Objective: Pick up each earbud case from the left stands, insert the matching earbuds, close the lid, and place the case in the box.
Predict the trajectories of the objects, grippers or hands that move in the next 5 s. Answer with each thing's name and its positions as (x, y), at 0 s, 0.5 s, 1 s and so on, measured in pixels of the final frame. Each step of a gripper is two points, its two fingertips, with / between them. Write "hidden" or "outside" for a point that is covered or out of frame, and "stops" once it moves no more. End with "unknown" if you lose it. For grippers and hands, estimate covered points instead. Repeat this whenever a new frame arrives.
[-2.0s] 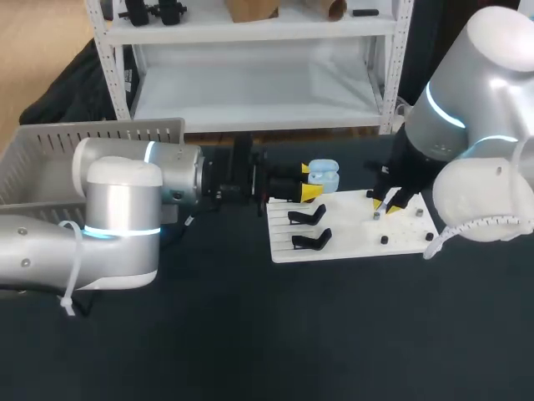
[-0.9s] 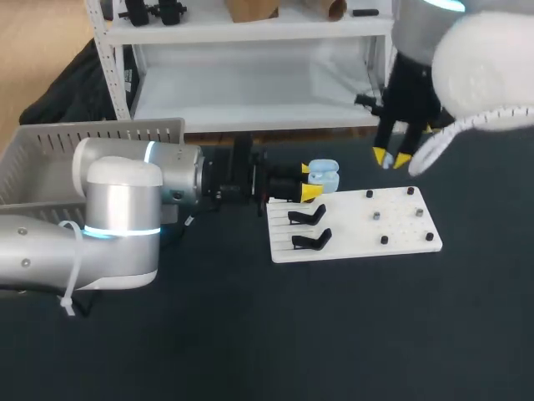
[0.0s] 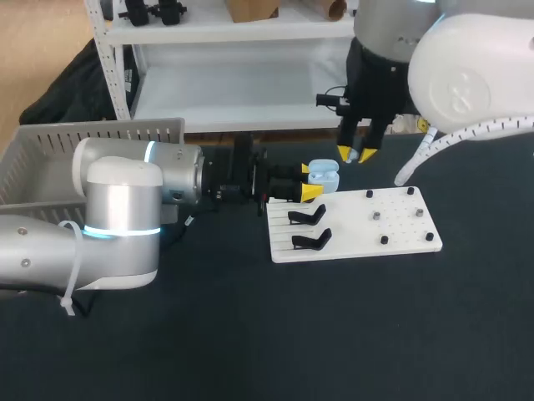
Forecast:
light blue earbud: (352, 155) (328, 164) (320, 168) (317, 168) (315, 169) (316, 169) (318, 169) (318, 169) stops
robot's right gripper: (350, 157)/(361, 158) (324, 162)/(334, 162) (315, 168)/(325, 168) (309, 168)/(319, 169) (311, 169)/(321, 170) (314, 170)/(323, 172) (314, 170)/(323, 172) (313, 171)/(323, 173) (313, 174)/(323, 175) (313, 173)/(322, 175) (302, 168)/(331, 172)

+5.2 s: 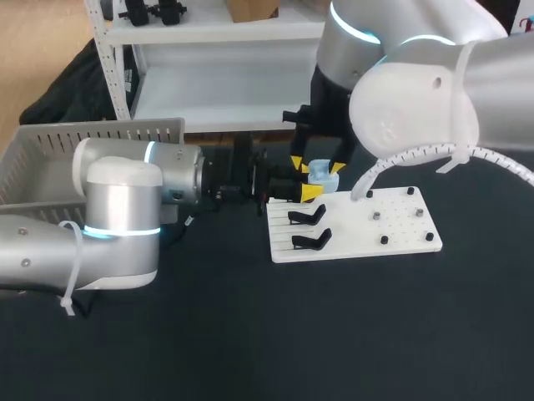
robot's right gripper: (301, 166)/(331, 170) (314, 159)/(352, 168) (333, 178)/(366, 186) (332, 179)/(364, 187) (324, 176)/(355, 183) (318, 172)/(350, 178) (325, 165)/(363, 174) (332, 173)/(368, 181) (330, 175)/(365, 183) (321, 166)/(357, 175) (328, 144)/(379, 159)

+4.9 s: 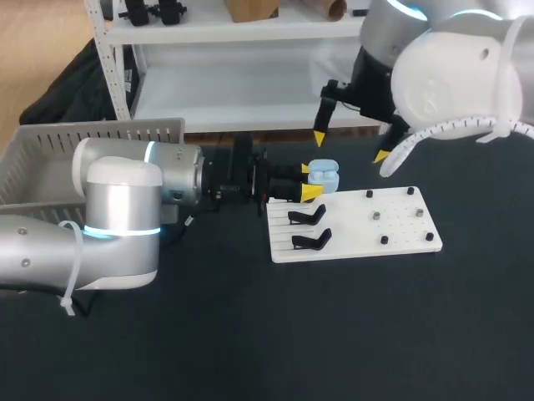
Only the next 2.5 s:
light blue earbud case: (323, 176) (323, 176) (323, 180) (303, 163) (259, 140) (214, 126)
robot's left gripper: (321, 178)/(322, 188) (321, 178)/(322, 188) (322, 178)/(322, 188) (320, 176)/(321, 186) (257, 134)/(259, 144) (183, 119)/(188, 127)
robot's right gripper: (324, 144)/(375, 158) (332, 153)/(381, 166) (330, 165)/(380, 179) (332, 140)/(384, 153) (358, 147)/(411, 160) (359, 148)/(413, 162)

